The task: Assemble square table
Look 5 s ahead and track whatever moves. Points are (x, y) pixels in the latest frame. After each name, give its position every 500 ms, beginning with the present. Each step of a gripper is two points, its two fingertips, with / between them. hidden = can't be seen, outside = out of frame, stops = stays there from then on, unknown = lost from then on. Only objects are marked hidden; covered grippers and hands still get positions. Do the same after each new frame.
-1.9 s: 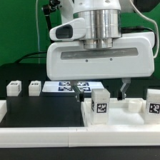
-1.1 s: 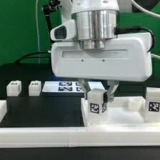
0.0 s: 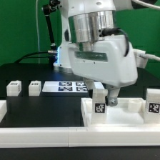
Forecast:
gripper: (94, 98)/(110, 104) (89, 99)/(114, 103) (83, 101)/(114, 102) (91, 101)/(104, 103) (95, 100)/(101, 103) (99, 101)/(97, 104) (93, 101)/(105, 107) (91, 101)/(106, 107) (91, 101)/(106, 107) (91, 101)/(106, 107) (90, 97)/(106, 102)

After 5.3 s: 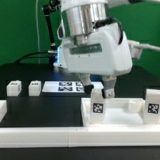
white table leg with tags: (98, 107) (98, 107) (98, 107) (98, 107) (98, 107) (98, 107) (98, 107) (98, 107) (98, 107) (94, 105) (89, 102)
white table leg with tags: (152, 107) (152, 107) (152, 107) (152, 107) (152, 107) (152, 107) (152, 107) (152, 107) (152, 107) (144, 102) (125, 95)
white square tabletop: (120, 116) (120, 116) (120, 116) (120, 116) (120, 116) (120, 116) (120, 116) (120, 116) (120, 116) (112, 113) (92, 110)
gripper: (90, 94)/(107, 97) (86, 87)/(113, 86) (74, 89)/(106, 87) (67, 91)/(98, 88) (69, 107)/(98, 105) (73, 120)/(102, 119) (78, 120)/(96, 119) (83, 119)/(86, 119) (83, 119)/(86, 119) (76, 117)/(78, 117) (63, 117)/(65, 117)

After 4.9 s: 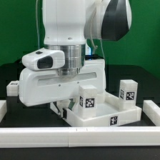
white table leg with tags: (88, 102) (92, 99) (94, 96) (97, 94) (94, 92) (92, 89) (91, 88) (105, 87) (114, 87) (109, 89) (100, 91)
white table leg with tags: (128, 96) (112, 91) (99, 87) (84, 85) (69, 84) (57, 86) (48, 87) (62, 83) (71, 83) (64, 86) (55, 90)
white square tabletop: (95, 110) (82, 108) (72, 106) (69, 106) (62, 109) (59, 111) (60, 111) (77, 109) (86, 109) (87, 112) (79, 114)
gripper: (64, 117)/(66, 117) (59, 117)/(60, 117) (71, 119)/(71, 118) (82, 120)/(81, 119) (75, 119)/(73, 118) (78, 120)/(76, 119) (93, 119)/(90, 119) (113, 117)/(110, 117) (123, 118)/(121, 117) (124, 117)/(122, 117) (122, 119)/(120, 118)

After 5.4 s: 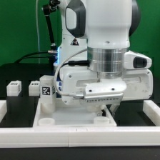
white table leg with tags: (94, 93) (117, 93) (127, 93) stops
white table leg with tags: (48, 94) (72, 94) (83, 93) stops
white square tabletop: (74, 116) (100, 115) (112, 115) (113, 115) (112, 115) (112, 115) stops
gripper: (107, 120)/(104, 120) (135, 119)/(133, 119) (145, 118)/(143, 118) (143, 119)/(138, 119) (144, 120)/(118, 118) (144, 120)/(117, 118) (133, 84)/(104, 78) (98, 77)/(68, 68) (92, 79)/(67, 68) (66, 79)/(57, 69) (64, 80)/(63, 70)

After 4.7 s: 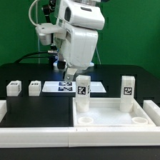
white table leg with tags: (35, 88) (35, 88) (35, 88) (35, 88) (35, 88) (35, 88) (35, 88) (35, 88) (35, 88) (36, 88) (39, 88)
gripper: (66, 80)/(60, 69) (57, 81)/(60, 72) (34, 80)/(51, 72) (31, 80)/(53, 75) (20, 81)/(45, 79) (23, 80)/(46, 78) (31, 80)/(54, 76) (22, 84)/(44, 81) (24, 86)/(46, 83) (26, 91)/(47, 87) (31, 91)/(44, 88)

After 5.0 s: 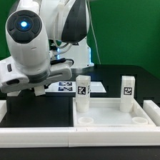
white table leg with tags: (39, 88) (40, 87) (36, 62) (37, 61) (32, 53) (45, 55) (64, 67) (84, 73) (120, 74) (128, 77) (138, 91)
gripper: (31, 91)/(44, 88) (33, 91)/(43, 88) (28, 61)/(39, 58) (32, 64)/(43, 60) (24, 49)/(37, 46) (43, 51)/(58, 49) (82, 67)/(95, 66) (80, 65)/(94, 65) (114, 65)/(128, 64) (121, 69)/(136, 68) (138, 84)/(152, 82)

